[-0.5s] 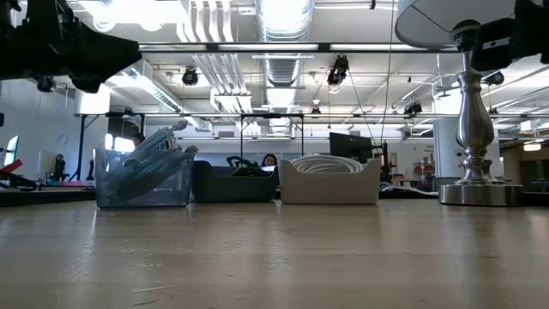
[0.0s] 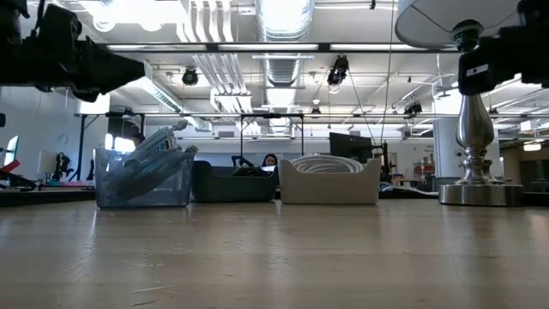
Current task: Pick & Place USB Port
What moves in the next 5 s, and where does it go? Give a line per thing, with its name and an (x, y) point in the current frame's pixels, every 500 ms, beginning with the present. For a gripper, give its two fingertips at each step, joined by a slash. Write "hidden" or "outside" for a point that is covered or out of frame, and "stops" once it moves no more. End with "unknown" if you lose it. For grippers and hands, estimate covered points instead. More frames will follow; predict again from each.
robot's left gripper: (141, 74)/(141, 68) (141, 91)/(141, 86) stops
robot's right gripper: (502, 33)/(486, 39) (477, 49)/(466, 52) stops

